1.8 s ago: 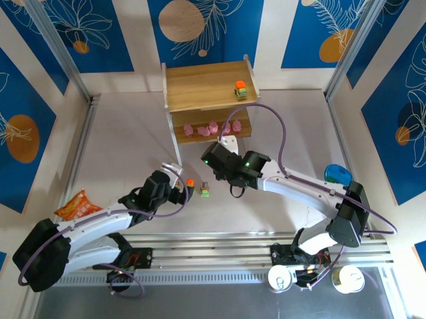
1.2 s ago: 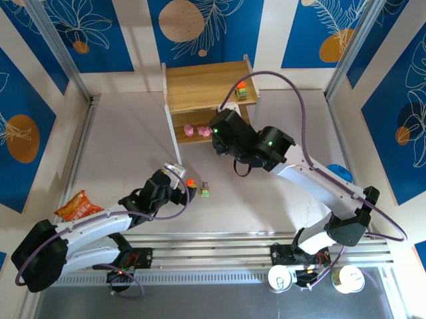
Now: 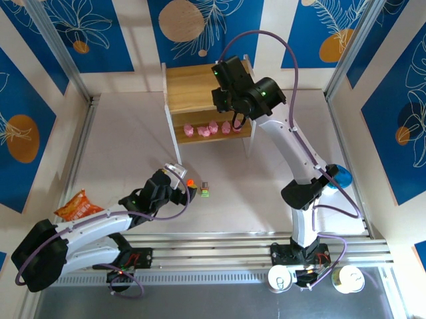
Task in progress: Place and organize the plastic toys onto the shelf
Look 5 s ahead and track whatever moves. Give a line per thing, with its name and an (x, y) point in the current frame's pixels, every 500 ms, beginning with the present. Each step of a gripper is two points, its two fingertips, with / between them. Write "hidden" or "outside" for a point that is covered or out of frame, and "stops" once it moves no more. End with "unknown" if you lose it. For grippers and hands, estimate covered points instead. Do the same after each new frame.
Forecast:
robot's left gripper: (173, 173)/(193, 185) (173, 173)/(193, 185) (173, 173)/(193, 185) (173, 174)/(193, 186) (173, 174)/(193, 186) (173, 174)/(193, 186) (170, 171)/(191, 183) (162, 169)/(185, 178) (153, 170)/(176, 174) (154, 175)/(177, 179) (154, 176)/(177, 180)
robot's right gripper: (222, 97)/(228, 95) (225, 96)/(231, 95) (225, 95)/(231, 93) (223, 94)/(232, 92) (222, 91)/(232, 89) (224, 88)/(235, 86) (221, 101)/(233, 97) (209, 145)/(220, 142) (208, 164)/(219, 162) (202, 178)/(212, 176) (199, 185)/(210, 183)

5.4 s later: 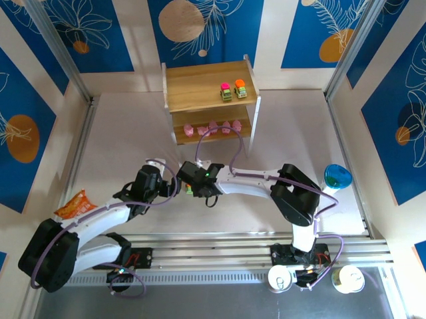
robot's left gripper: (154, 176)/(177, 179) (155, 176)/(177, 179) (155, 176)/(177, 179) (155, 176)/(177, 179) (155, 176)/(177, 179) (155, 176)/(177, 179) (156, 176)/(178, 180) (163, 173)/(184, 179) (168, 172)/(189, 181) (170, 173)/(190, 183) (172, 174)/(192, 185)
robot's right gripper: (200, 188)/(210, 186) (202, 190)/(211, 189) (202, 188)/(209, 186) (202, 187)/(210, 185) (200, 183)/(208, 182) (202, 183)/(209, 182) (205, 177)/(210, 176) (204, 164)/(210, 163) (204, 140)/(211, 138) (202, 105)/(209, 103) (207, 95)/(214, 94)

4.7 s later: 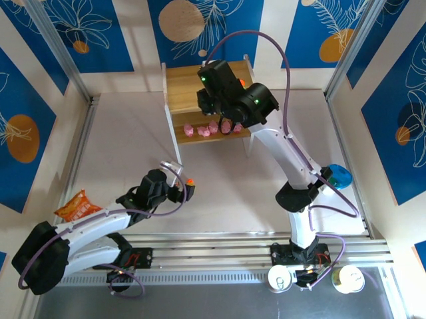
robot's left gripper: (171, 173)/(192, 184) (172, 174)/(192, 185) (172, 174)/(192, 185) (172, 174)/(192, 185) (172, 174)/(192, 185) (172, 174)/(192, 185) (169, 173)/(190, 183) (160, 169)/(183, 177) (152, 171)/(175, 176) (150, 174)/(173, 177) (147, 177)/(169, 176)
robot's right gripper: (205, 97)/(212, 96) (206, 93)/(212, 92) (209, 89)/(215, 87) (208, 89)/(215, 87) (205, 88)/(213, 86) (202, 87)/(213, 84) (202, 84)/(215, 80) (196, 109)/(208, 103) (192, 153)/(203, 148) (190, 169)/(201, 167) (185, 183)/(196, 181)

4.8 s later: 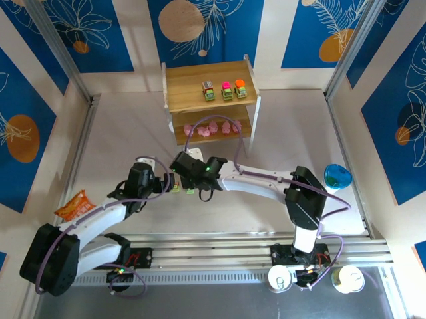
robot's left gripper: (148, 176)/(170, 176) (146, 177)/(168, 176) (145, 178)/(166, 176) (144, 178)/(165, 176) (144, 178)/(166, 175) (145, 178)/(166, 175) (146, 178)/(167, 176) (150, 177)/(171, 177) (157, 174)/(179, 179) stops
robot's right gripper: (187, 178)/(199, 175) (185, 189)/(197, 186) (184, 190)/(196, 187) (185, 192)/(195, 190) (186, 191)/(195, 189) (187, 189)/(195, 188) (193, 186)/(200, 185) (189, 173)/(197, 171) (184, 152)/(192, 150) (181, 119)/(189, 116) (184, 101)/(192, 99)

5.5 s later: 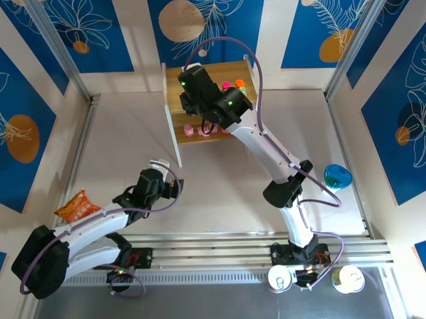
robot's left gripper: (156, 173)/(179, 179) (156, 173)/(179, 179) (156, 173)/(179, 179) (154, 173)/(178, 178) (152, 174)/(175, 179) (152, 174)/(175, 179) (155, 177)/(177, 178) (160, 181)/(179, 179) (164, 182)/(181, 180) (166, 183)/(180, 181) (170, 182)/(181, 180)
robot's right gripper: (190, 97)/(198, 95) (190, 99)/(199, 97) (188, 100)/(200, 96) (187, 97)/(200, 92) (200, 119)/(213, 113) (214, 151)/(225, 146) (224, 163)/(235, 160) (232, 169)/(242, 167) (236, 172)/(244, 171) (239, 175)/(246, 174) (239, 177)/(245, 175)

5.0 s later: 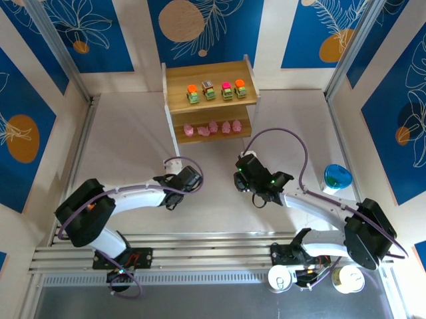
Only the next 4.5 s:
robot's left gripper: (170, 182)/(181, 180) (171, 182)/(180, 181) (171, 182)/(179, 181) (171, 181)/(177, 180) (172, 179)/(177, 179) (173, 180)/(178, 180) (175, 177)/(181, 177) (177, 155)/(183, 155) (174, 119)/(182, 119) (171, 97)/(178, 97)

